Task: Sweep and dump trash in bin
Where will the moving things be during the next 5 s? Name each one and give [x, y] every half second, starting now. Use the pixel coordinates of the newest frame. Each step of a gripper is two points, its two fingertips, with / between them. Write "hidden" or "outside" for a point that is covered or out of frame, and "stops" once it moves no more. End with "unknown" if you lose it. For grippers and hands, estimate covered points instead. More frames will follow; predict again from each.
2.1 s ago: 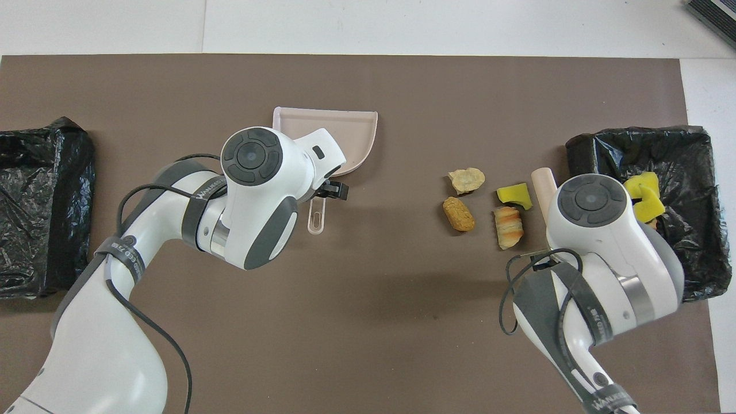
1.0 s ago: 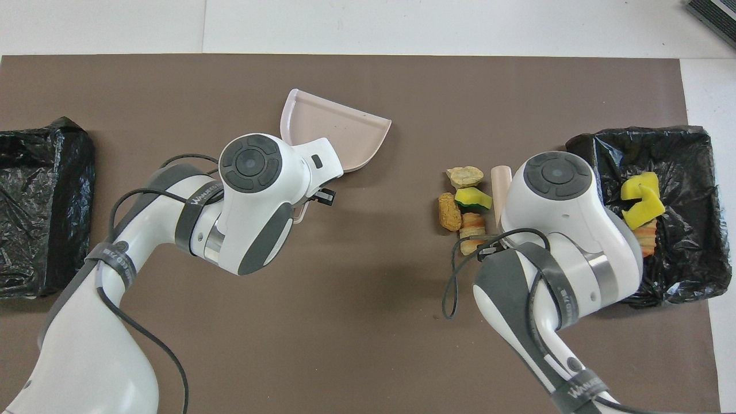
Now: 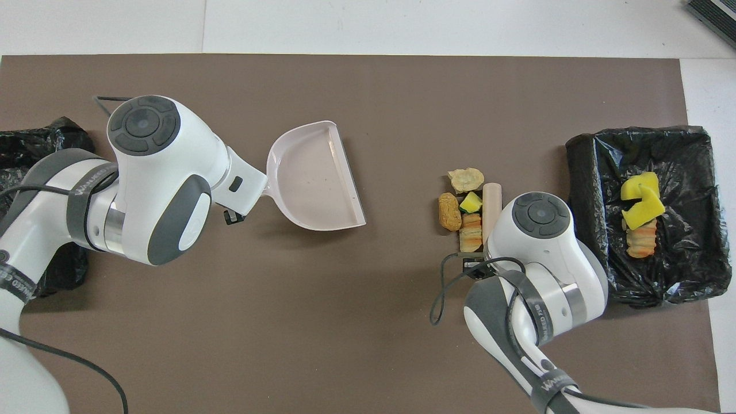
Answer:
pale pink dustpan: [299, 182] [319, 205] [324, 206] [331, 211] [336, 209] [335, 205] [335, 212] [339, 214] [331, 206] [313, 190] [281, 177]
beige hand brush: [490, 254] [452, 257] [438, 258] [395, 261] [454, 237] [511, 214] [451, 238] [407, 253] [420, 264] [461, 281] [446, 289]
golden brown nugget: [450, 212] [419, 202] [408, 200] [356, 182] [364, 189] [362, 191] [360, 197] [347, 193] [335, 183] [314, 168] [282, 154]
pale lumpy food piece: [466, 179] [458, 172] [457, 175] [457, 175] [457, 175] [446, 178] [404, 192] [372, 203] [357, 196] [338, 181] [307, 168]
yellow and green sponge piece: [470, 202] [439, 200] [428, 200] [358, 208] [334, 213] [332, 211] [333, 220] [338, 221] [330, 214] [308, 199] [274, 187]
bread chunk with striped crust: [470, 232] [435, 231] [421, 232] [379, 236] [374, 236] [375, 231] [376, 237] [368, 241] [359, 232] [340, 218] [308, 207]
robot's left gripper: [243, 200]/[239, 185] [267, 217]/[265, 202] [278, 219]/[277, 204] [282, 218]/[282, 203] [285, 215]/[285, 200] [285, 221]/[283, 206] [284, 231]/[281, 217] [293, 230]/[290, 215] [283, 217]/[281, 202] [240, 198]/[239, 182] [162, 184]/[161, 166]
robot's right gripper: [497, 278]/[485, 277] [452, 281]/[441, 279] [413, 295]/[402, 292] [382, 298]/[369, 296] [475, 275]/[461, 276] [535, 233]/[523, 238] [462, 260]/[452, 265] [411, 285]/[399, 288] [459, 314]/[445, 317] [477, 329]/[462, 331] [410, 357]/[396, 357]

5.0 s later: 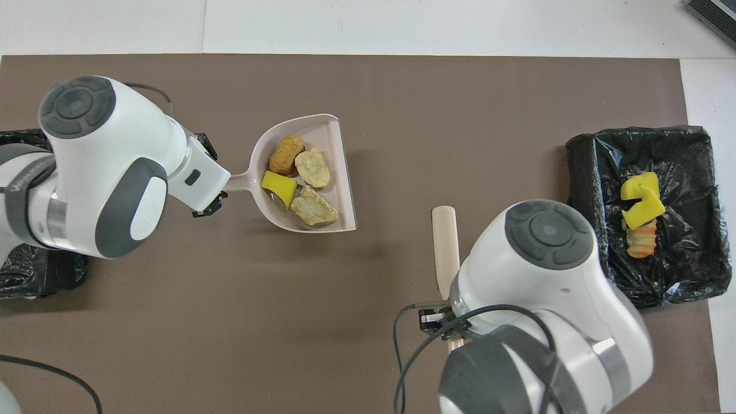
pale pink dustpan: [286, 177] [129, 179] [42, 212] hidden hidden hidden hidden hidden [116, 154] [201, 139] [296, 142]
beige hand brush: [450, 287] [350, 337] [339, 337] stops
golden brown nugget: [286, 154] [136, 152] [41, 176] [2, 184] [6, 179] [9, 180] [9, 181] [9, 181] [9, 181] hidden [9, 181]
pale lumpy food piece: [312, 168] [160, 169] [50, 199] hidden hidden hidden hidden hidden hidden hidden hidden
yellow and green sponge piece: [279, 187] [123, 186] hidden hidden hidden hidden hidden hidden hidden hidden hidden
bread chunk with striped crust: [313, 207] [153, 213] [47, 247] [3, 255] [10, 240] [8, 237] [2, 239] stops
robot's left gripper: [165, 184]/[164, 167] [40, 188]/[42, 169] outside outside outside outside outside outside [83, 195]/[71, 181] [210, 186]/[196, 179] [316, 203]/[301, 199]
robot's right gripper: [412, 356]/[398, 357] [353, 377]/[340, 378] [348, 374]/[335, 375] [344, 363]/[332, 363] [351, 364]/[331, 364] [361, 356]/[321, 359] [404, 281]/[358, 280] [508, 206]/[458, 205] [591, 199]/[530, 198] [715, 199]/[645, 199] outside/[682, 216]

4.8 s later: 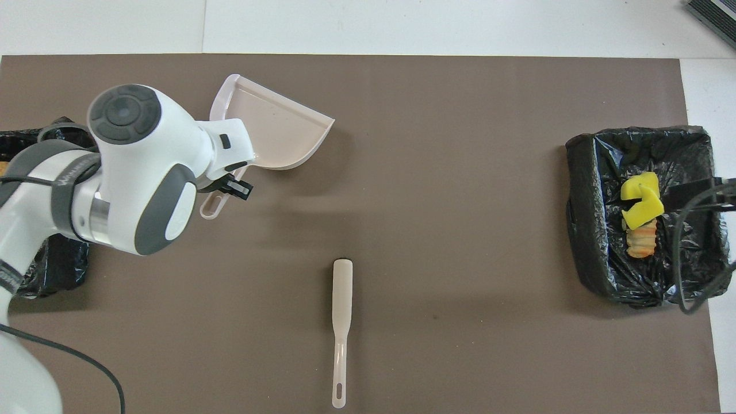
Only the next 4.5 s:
pale pink dustpan: [262, 136] [328, 150] [353, 164] stops
robot's left gripper: [270, 192]/[256, 186] [345, 210]/[329, 208] [349, 201]/[327, 200] [294, 160]/[247, 165] [171, 155]/[114, 154] [75, 169]/[12, 166] [66, 186]/outside stops
robot's right gripper: outside/[683, 213] outside/[678, 217] [734, 225]/[667, 224] stops

